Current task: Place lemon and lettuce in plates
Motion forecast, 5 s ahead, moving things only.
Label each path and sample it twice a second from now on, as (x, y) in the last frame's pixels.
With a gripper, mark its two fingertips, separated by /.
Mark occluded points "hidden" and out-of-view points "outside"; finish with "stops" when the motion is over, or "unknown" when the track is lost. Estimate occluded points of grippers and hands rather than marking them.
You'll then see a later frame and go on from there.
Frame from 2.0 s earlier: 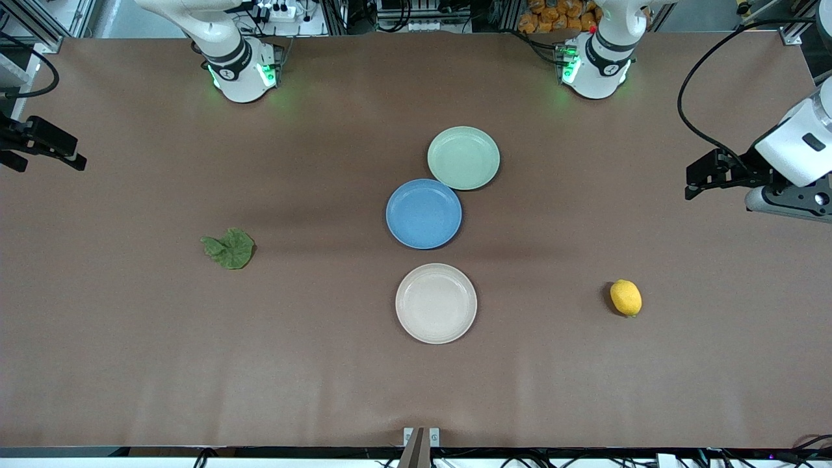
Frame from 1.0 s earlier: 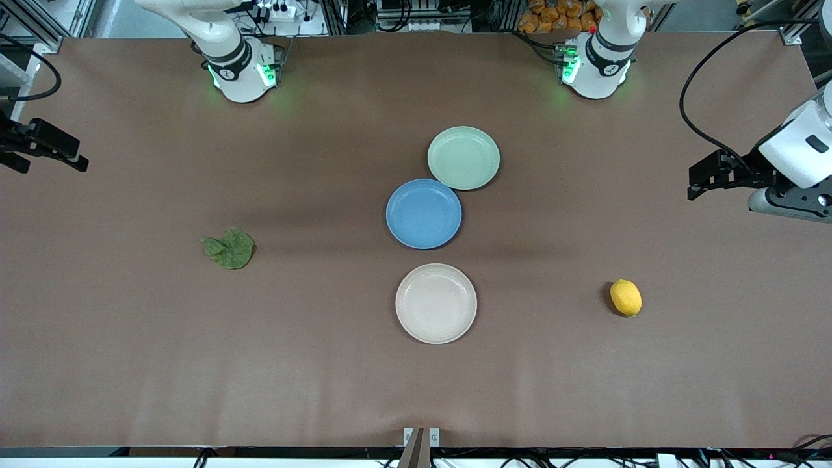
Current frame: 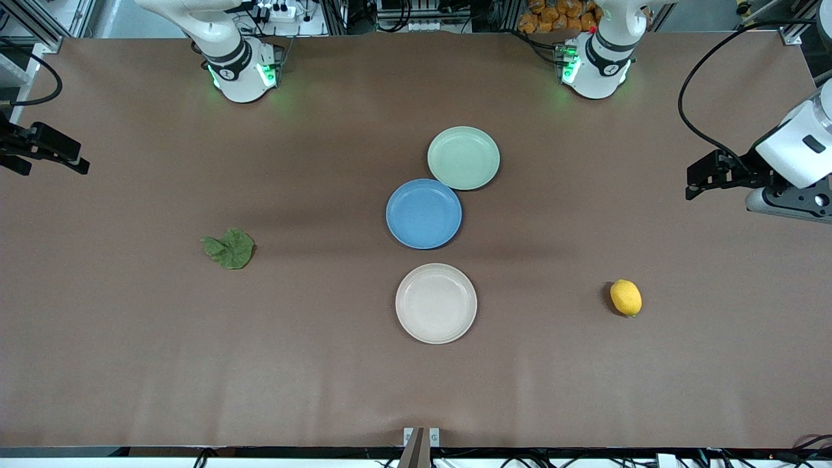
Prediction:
robot's right gripper: (31, 170)/(85, 169) (31, 171)/(85, 170) (31, 172)/(85, 171) (34, 174)/(87, 173) (35, 175)/(88, 174) (36, 176)/(89, 175) (37, 176)/(90, 176) (41, 179)/(93, 179) (42, 180)/(94, 179) (44, 181)/(96, 181) (64, 183)/(113, 182)

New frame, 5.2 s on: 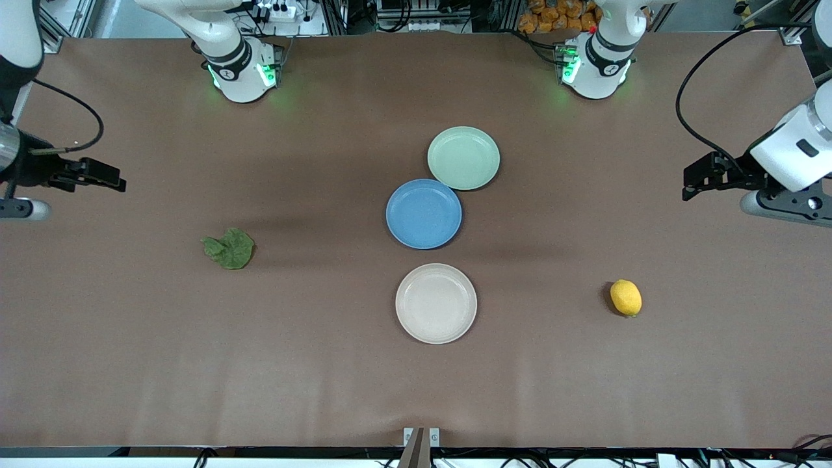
robot's left gripper: (686, 198)/(740, 207) (681, 216)/(732, 223) (667, 247)/(713, 254) (652, 276)/(693, 279) (634, 291)/(672, 292) (629, 300)/(665, 299) (614, 303)/(649, 301) (606, 302)/(640, 299) (603, 299)/(637, 296) stops
robot's right gripper: (77, 187)/(123, 187) (105, 197)/(146, 199) (138, 210)/(175, 212) (151, 223)/(187, 225) (169, 232)/(203, 235) (182, 246)/(215, 248) (194, 246)/(226, 246) (196, 245)/(228, 246) (198, 246)/(230, 247) (213, 250)/(225, 250) (217, 249)/(218, 249)

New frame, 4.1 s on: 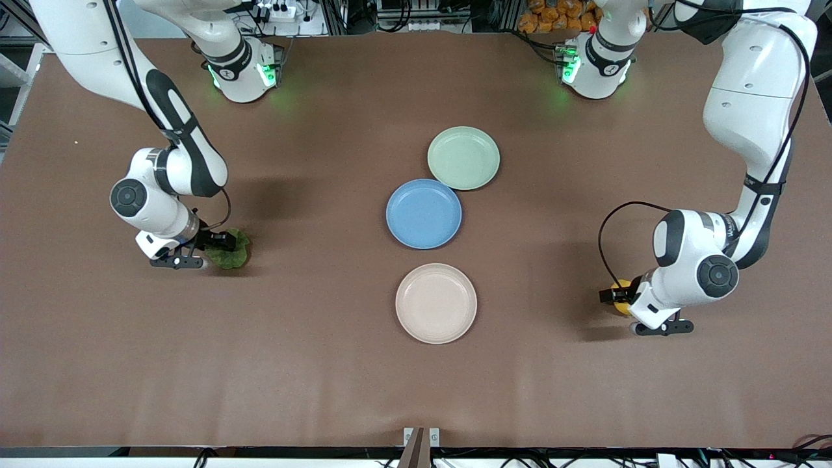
yellow lemon: (625, 298) (621, 299) (617, 300) (614, 300) hidden hidden (464, 290) (447, 294) (444, 296) stops
green lettuce leaf: (227, 248) (235, 247) (242, 246) (253, 243) (280, 226) (308, 208) (352, 178) (393, 152) (414, 149) (435, 147) (450, 145)
robot's left gripper: (604, 299)/(637, 296) (607, 299)/(636, 297) (608, 300)/(632, 299) (588, 301)/(613, 301) (522, 288)/(548, 288) (476, 278)/(502, 280) (449, 289)/(474, 291) (433, 295)/(456, 297) (422, 294)/(445, 297) (424, 296)/(447, 299) (420, 296)/(453, 299)
robot's right gripper: (201, 247)/(229, 248) (218, 250)/(223, 251) (217, 247)/(218, 247) (246, 241)/(247, 241) (279, 231)/(281, 231) (303, 203)/(305, 203) (348, 172)/(350, 173) (390, 143)/(391, 144) (428, 137)/(429, 137) (449, 134)/(450, 135) (449, 139)/(451, 139)

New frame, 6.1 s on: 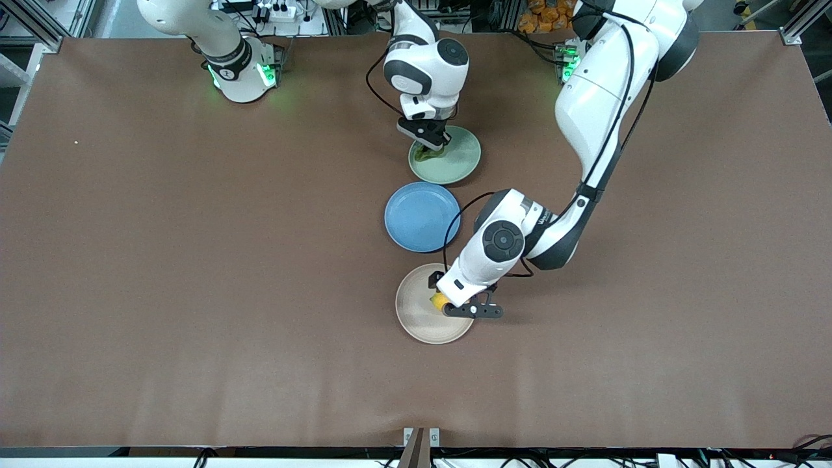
robot's left gripper: (436, 288)/(471, 290) (452, 285)/(488, 285) (477, 279)/(514, 279) (518, 284)/(556, 284) (562, 290)/(601, 291) (584, 289)/(624, 289) (609, 289)/(650, 287) (624, 281)/(666, 280) (634, 236)/(680, 236) (644, 176)/(694, 177) (660, 165)/(714, 165)
robot's right gripper: (423, 148)/(424, 149) (409, 147)/(420, 155) (421, 145)/(447, 164) (412, 153)/(440, 174) (370, 190)/(401, 209) (297, 229)/(332, 246) (208, 257)/(243, 274) (171, 249)/(209, 259) (142, 218)/(182, 226) (95, 206)/(141, 211) (49, 186)/(103, 192)

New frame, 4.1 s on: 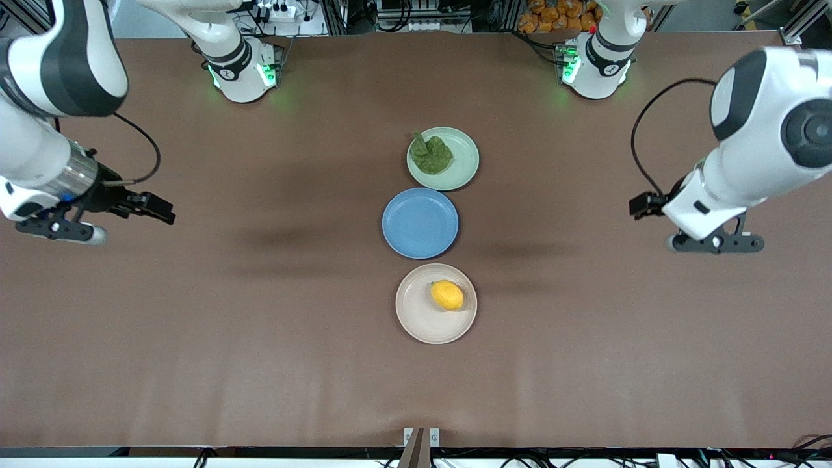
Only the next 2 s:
robot's left gripper: (637, 217)/(685, 217) (648, 167)/(700, 167) (670, 165)/(724, 166) (684, 165)/(738, 167) (689, 162)/(744, 166)
robot's right gripper: (129, 214)/(170, 220) (75, 199)/(125, 204) (51, 185)/(104, 191) (49, 177)/(102, 183) (55, 173)/(107, 178)

